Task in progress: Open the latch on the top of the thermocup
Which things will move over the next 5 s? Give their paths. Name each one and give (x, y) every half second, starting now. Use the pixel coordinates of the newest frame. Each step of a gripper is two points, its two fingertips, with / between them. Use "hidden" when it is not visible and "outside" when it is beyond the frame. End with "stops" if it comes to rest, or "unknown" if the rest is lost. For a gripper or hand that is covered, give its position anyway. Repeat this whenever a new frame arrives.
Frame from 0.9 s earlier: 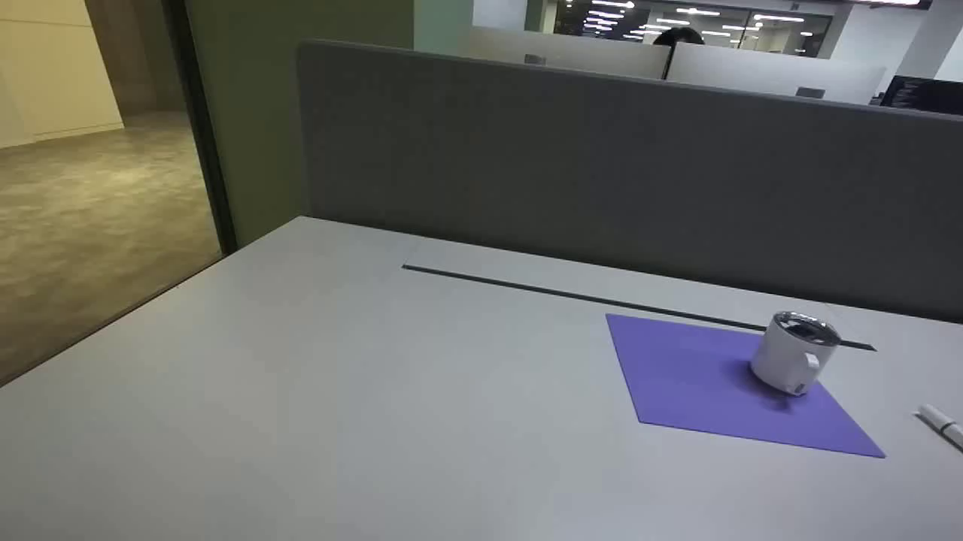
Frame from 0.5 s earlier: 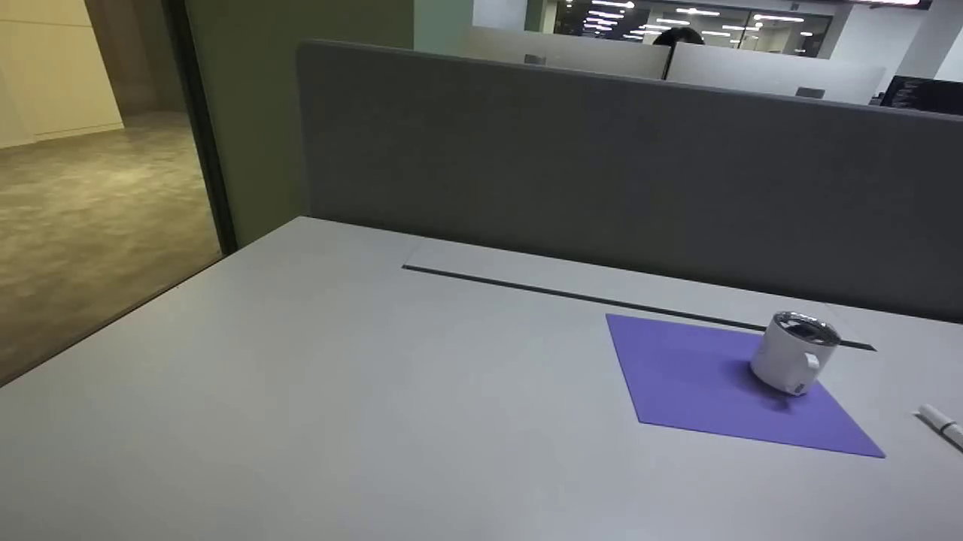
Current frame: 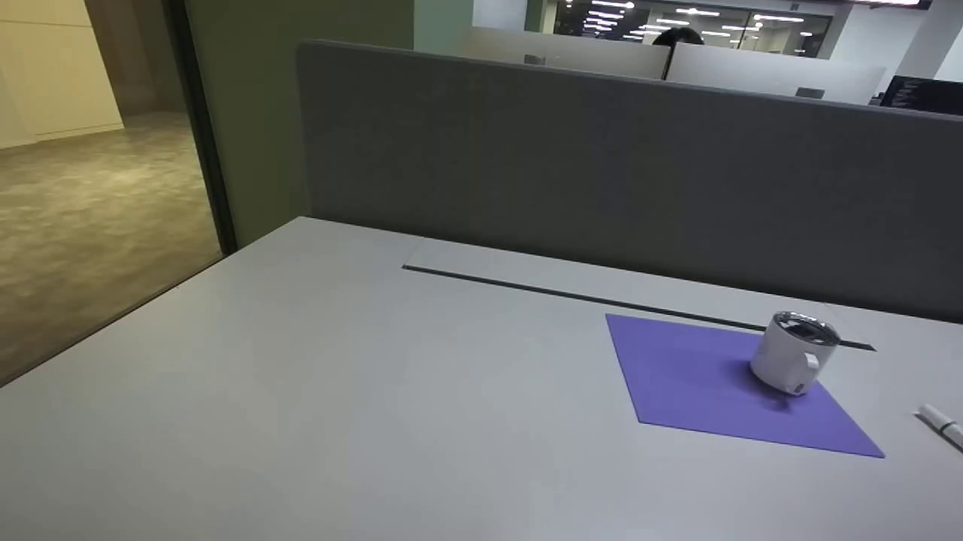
black robot gripper: outside (865, 222)/(960, 215) (795, 268)/(838, 267) (746, 302)/(753, 305) (748, 302)/(754, 306) (748, 302)/(754, 305) (749, 303)/(756, 306) (779, 307)/(786, 310) (810, 316)/(818, 319) (803, 326)/(811, 329) (796, 326)/(804, 329)

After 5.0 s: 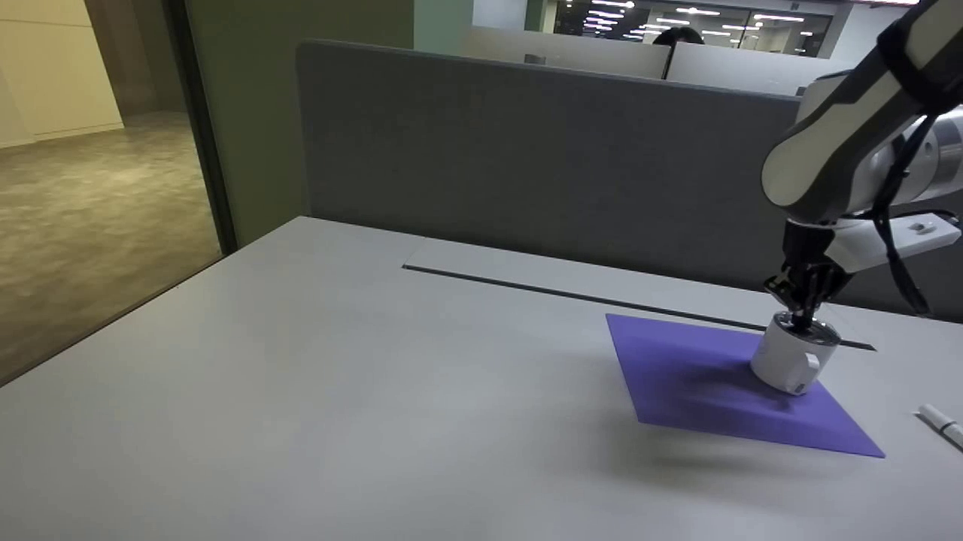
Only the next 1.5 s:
black robot gripper: (796, 326)/(804, 329) (795, 323)/(802, 326) (797, 274)/(805, 277) (805, 256)/(839, 256)

